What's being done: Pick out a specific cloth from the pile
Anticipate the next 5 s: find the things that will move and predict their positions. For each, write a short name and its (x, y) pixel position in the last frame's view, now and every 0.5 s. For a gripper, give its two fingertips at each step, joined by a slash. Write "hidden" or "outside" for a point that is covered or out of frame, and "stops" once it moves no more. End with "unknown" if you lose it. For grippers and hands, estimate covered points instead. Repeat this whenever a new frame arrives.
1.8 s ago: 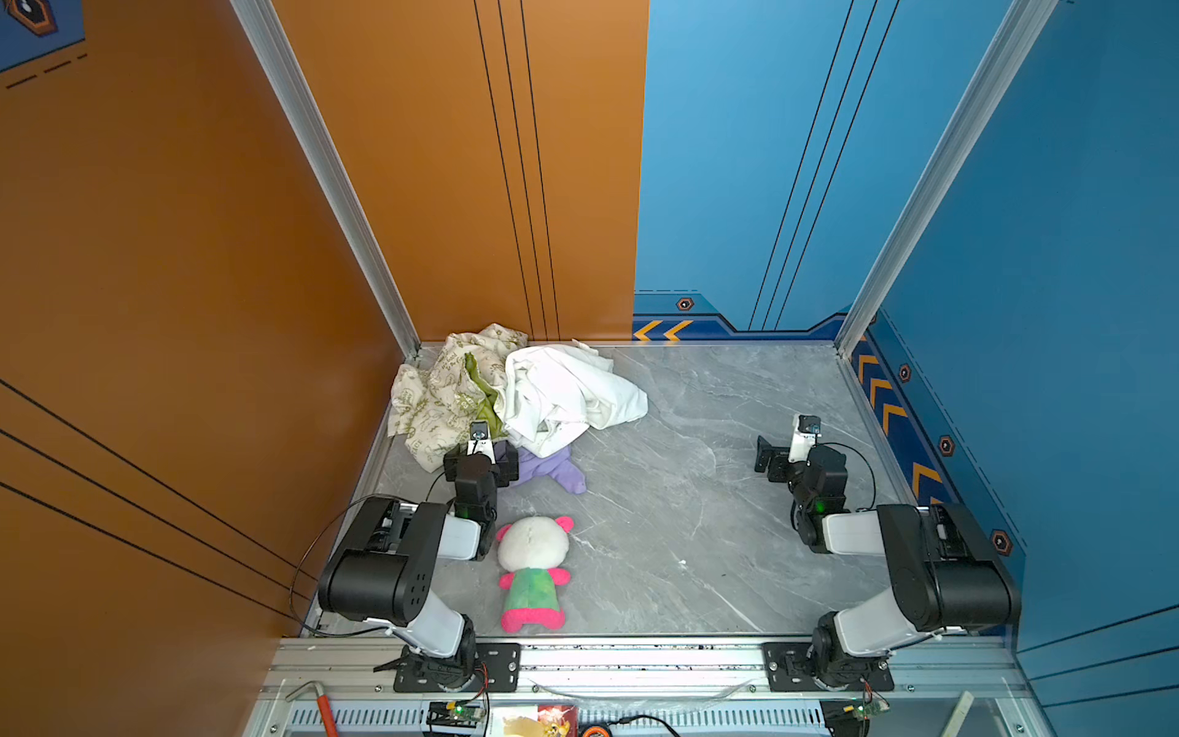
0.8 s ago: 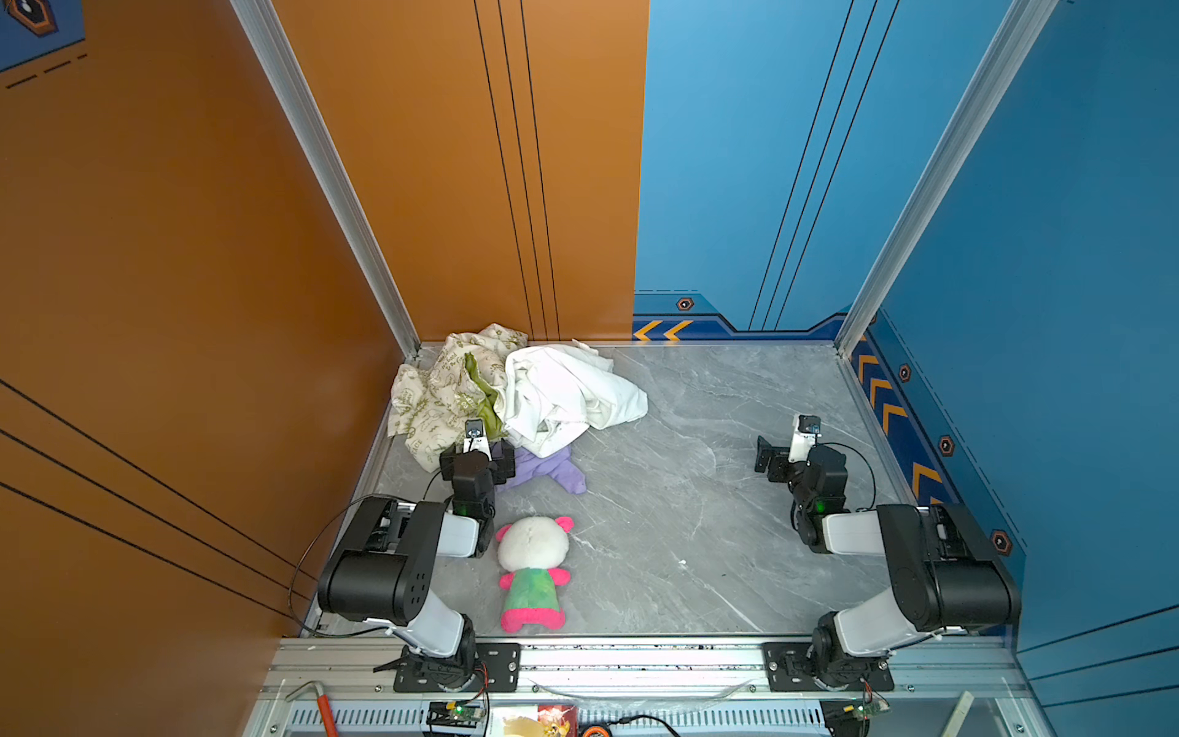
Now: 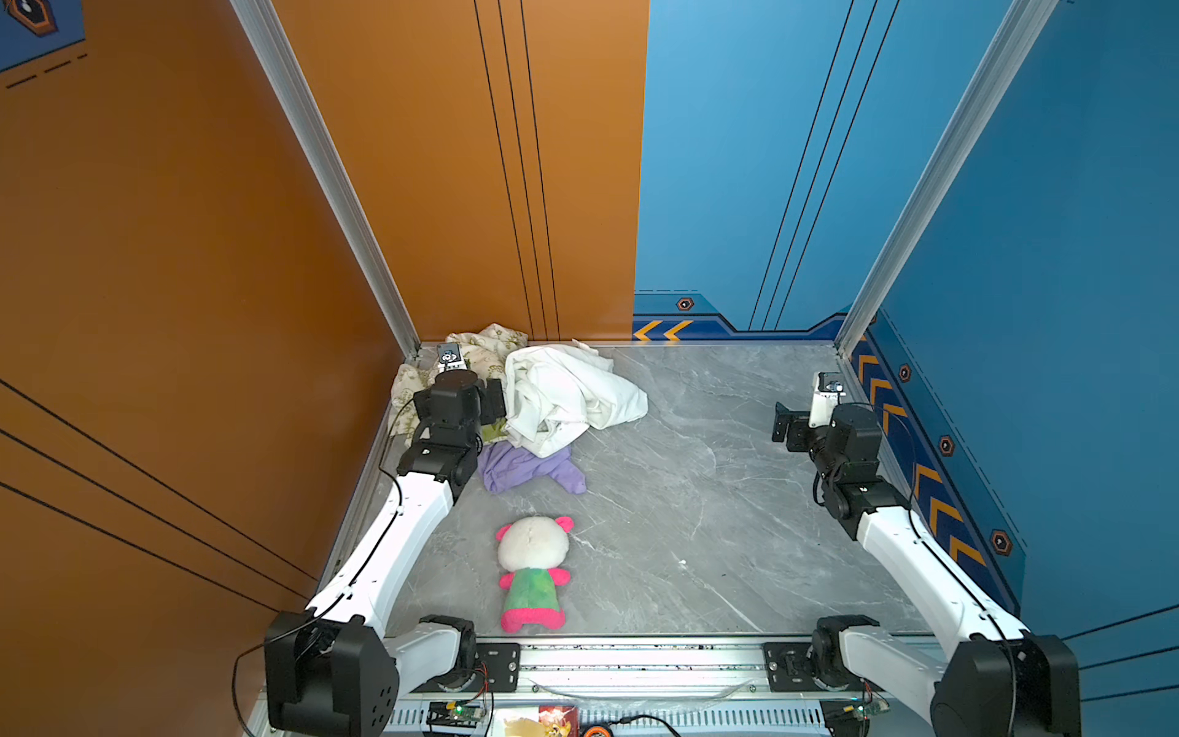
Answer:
purple cloth: (534, 462) (534, 462) (534, 462) (534, 462) (534, 462) (539, 460) (545, 450) (544, 434) (545, 414) (584, 385) (637, 422)
olive green cloth: (483, 400) (483, 400) (483, 400) (483, 400) (483, 400) (470, 395) hidden hidden (466, 447) (471, 464) hidden
robot's left gripper: (436, 389)/(486, 380) (458, 443)/(501, 422) (492, 471)/(525, 449) (501, 474)/(525, 463) (512, 464)/(524, 459) (527, 455)/(527, 455) (528, 411)/(528, 411) (530, 377)/(530, 377) (534, 325)/(534, 325) (590, 269)/(590, 269) (683, 327)/(705, 333)
robot's right gripper: (778, 406)/(830, 406) (773, 429)/(824, 432) (717, 461)/(763, 453) (709, 485)/(754, 475) (691, 482)/(735, 467) (682, 477)/(725, 460) (677, 460)/(720, 444) (670, 456)/(715, 440) (664, 446)/(711, 431) (682, 418)/(732, 408) (755, 377)/(811, 383)

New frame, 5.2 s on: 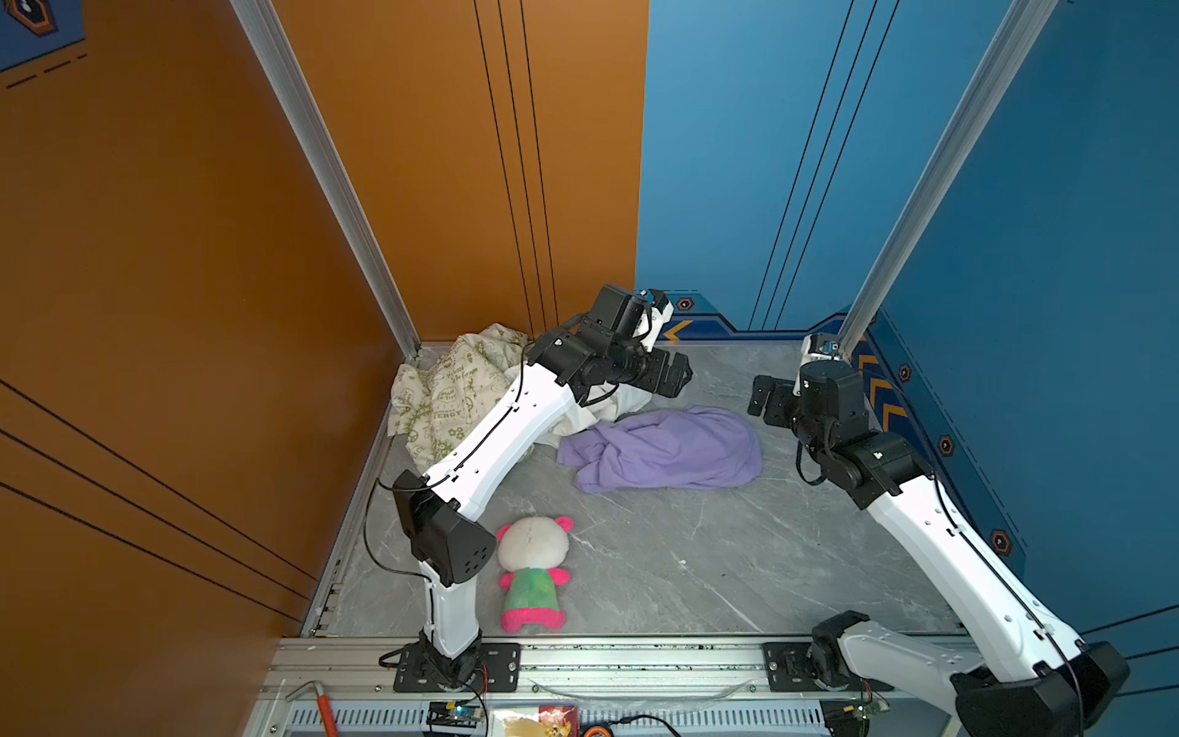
purple cloth: (663, 450) (663, 453) (663, 453) (663, 453) (675, 430) (694, 391) (748, 349) (781, 343) (776, 370) (770, 398) (768, 409)
robot's left gripper: (646, 358)/(689, 372) (548, 400)/(595, 401) (516, 442)/(565, 440) (516, 421)/(565, 416) (521, 407)/(569, 403) (525, 394)/(573, 391) (536, 365)/(584, 361) (538, 352)/(587, 349) (539, 352)/(588, 350) (540, 364)/(588, 362) (538, 372)/(586, 369)
robot's right gripper: (756, 381)/(811, 390) (663, 418)/(708, 410) (610, 428)/(639, 419) (616, 439)/(618, 439) (640, 372)/(641, 372) (703, 308)/(704, 308) (798, 224)/(799, 224) (818, 218)/(819, 218) (798, 294)/(800, 294) (807, 415)/(808, 415) (799, 449)/(832, 459)

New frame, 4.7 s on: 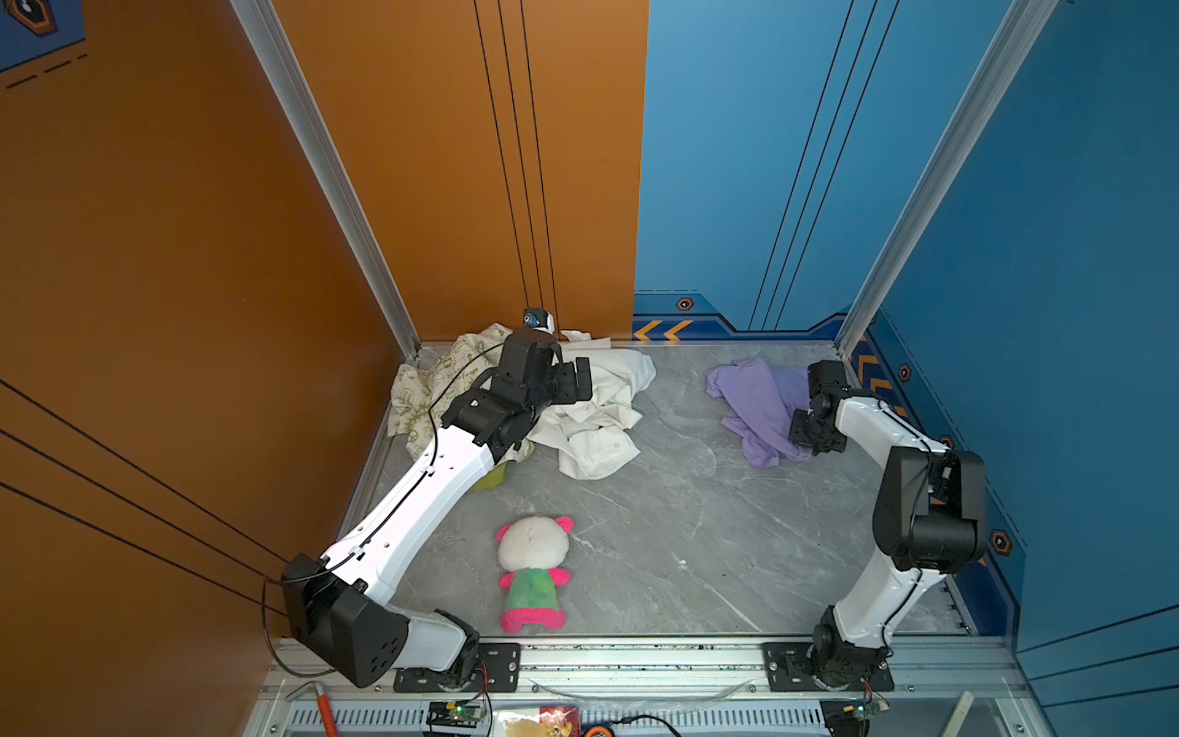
robot's left gripper: (540, 367)/(588, 364) (534, 375)/(582, 372) (526, 375)/(574, 371) (518, 382)/(566, 377) (509, 393)/(557, 387) (476, 410)/(525, 404) (448, 458)/(493, 448) (452, 452)/(496, 444) (454, 442)/(497, 436) stops
robot's right gripper: (806, 441)/(814, 443) (801, 412)/(839, 427) (752, 377)/(790, 392) (740, 409)/(776, 425) (743, 408)/(778, 426) (778, 364)/(821, 381) (796, 448)/(843, 465) (795, 452)/(841, 467) (778, 435)/(823, 445) (766, 439)/(811, 445) (765, 437)/(809, 442)

